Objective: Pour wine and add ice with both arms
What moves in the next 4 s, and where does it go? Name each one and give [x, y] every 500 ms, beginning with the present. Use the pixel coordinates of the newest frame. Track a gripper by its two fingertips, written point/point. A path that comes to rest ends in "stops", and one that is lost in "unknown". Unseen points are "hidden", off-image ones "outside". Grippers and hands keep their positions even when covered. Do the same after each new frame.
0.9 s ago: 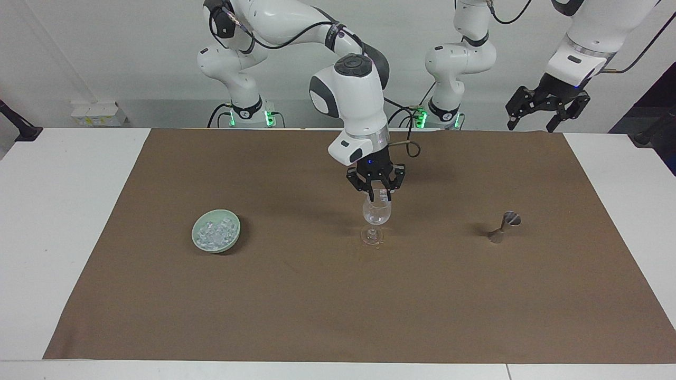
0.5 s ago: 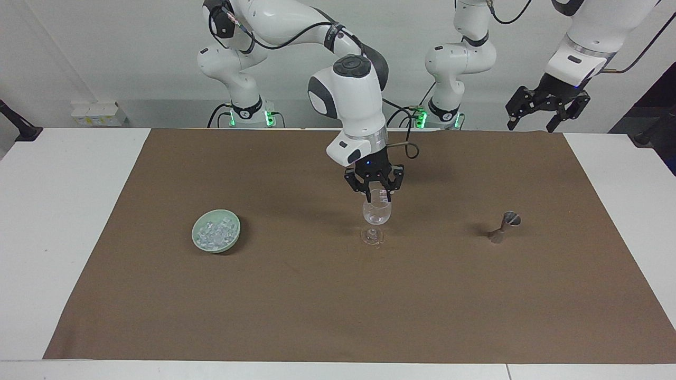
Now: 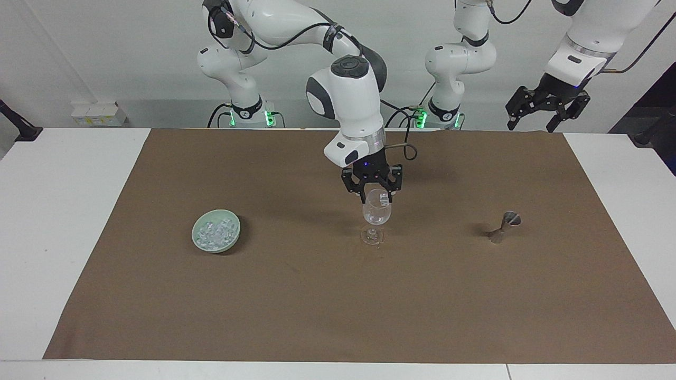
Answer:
robot's right gripper: [365, 201]/[390, 201] [363, 203]/[386, 203] [347, 201]/[375, 202] [287, 193]/[324, 194] [217, 165]/[256, 166] [187, 161]/[226, 162] [164, 154]/[203, 153] [157, 137]/[197, 136] [161, 122]/[199, 125]

